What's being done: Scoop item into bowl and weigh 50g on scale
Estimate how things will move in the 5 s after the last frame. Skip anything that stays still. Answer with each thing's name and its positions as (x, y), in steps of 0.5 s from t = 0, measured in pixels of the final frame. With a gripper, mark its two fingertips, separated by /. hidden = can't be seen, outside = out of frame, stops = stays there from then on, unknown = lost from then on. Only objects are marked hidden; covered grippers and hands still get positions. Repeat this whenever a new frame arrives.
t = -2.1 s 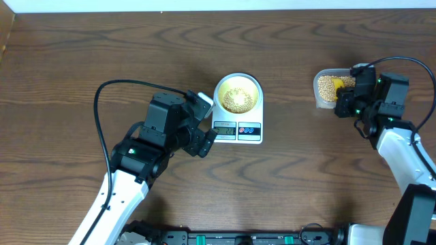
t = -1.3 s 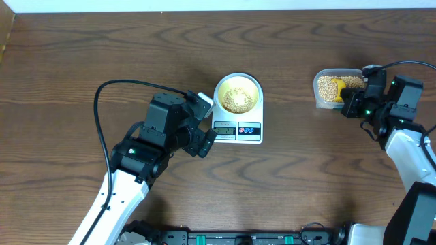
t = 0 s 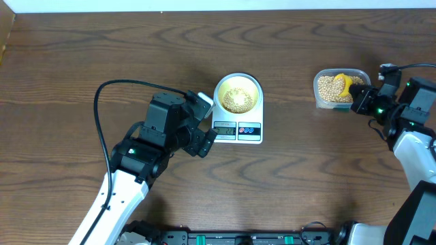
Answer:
yellow measuring scoop: (345, 85) (344, 80) (341, 76) (331, 73) (305, 76) (275, 78) (254, 84) (246, 86) (247, 88) stops
robot's right gripper: (352, 86)/(352, 86) (354, 82)/(354, 82) (353, 78)/(353, 78) (347, 76)/(347, 76) (317, 77)/(317, 77) (291, 77)/(291, 77) (269, 83)/(269, 83) (259, 85)/(259, 85) (260, 88)/(260, 88) stops

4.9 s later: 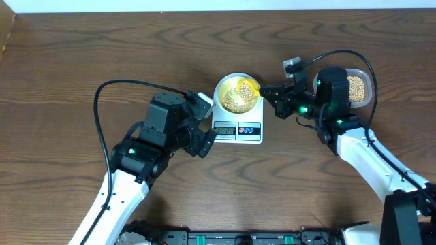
yellow measuring scoop: (249, 89) (250, 87) (251, 85) (251, 82) (250, 81) (264, 74) (306, 55) (345, 63) (357, 76) (357, 82) (355, 84)
robot's right gripper: (261, 89)/(261, 89) (261, 89)/(261, 89) (261, 88)/(261, 88) (261, 87)/(261, 87) (259, 87)/(259, 87) (259, 82)/(259, 82) (307, 60)/(307, 60) (352, 67)/(352, 67) (358, 80)/(358, 80) (359, 86)/(359, 86) (356, 87)/(356, 87)

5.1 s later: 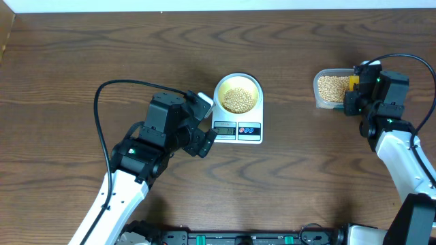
yellow measuring scoop: (354, 84) (349, 85) (346, 85) (343, 86) (340, 86) (340, 88) (339, 89) (341, 89) (344, 88) (345, 86) (344, 82)
robot's right gripper: (355, 87)/(355, 87) (347, 91)/(347, 91) (344, 92)/(344, 92) (343, 92)/(343, 92) (339, 92)/(339, 92) (343, 93)/(343, 93) (341, 93)/(341, 93) (347, 93)/(347, 93) (353, 92)/(353, 92) (359, 88)/(359, 88) (359, 84)/(359, 84)

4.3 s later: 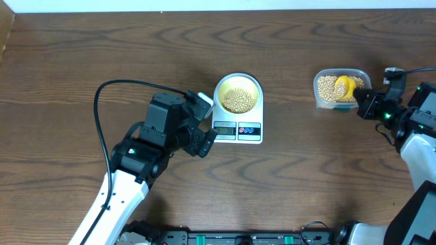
yellow measuring scoop: (346, 88) (345, 84) (343, 80) (341, 78) (307, 76) (277, 76) (263, 77) (258, 78) (252, 79) (246, 82) (245, 84)
robot's right gripper: (356, 90)/(356, 90) (359, 85)/(359, 85) (357, 82)/(357, 82) (354, 81)/(354, 81) (320, 76)/(320, 76) (288, 76)/(288, 76) (267, 81)/(267, 81) (263, 81)/(263, 81) (263, 81)/(263, 81) (255, 85)/(255, 85) (255, 87)/(255, 87)

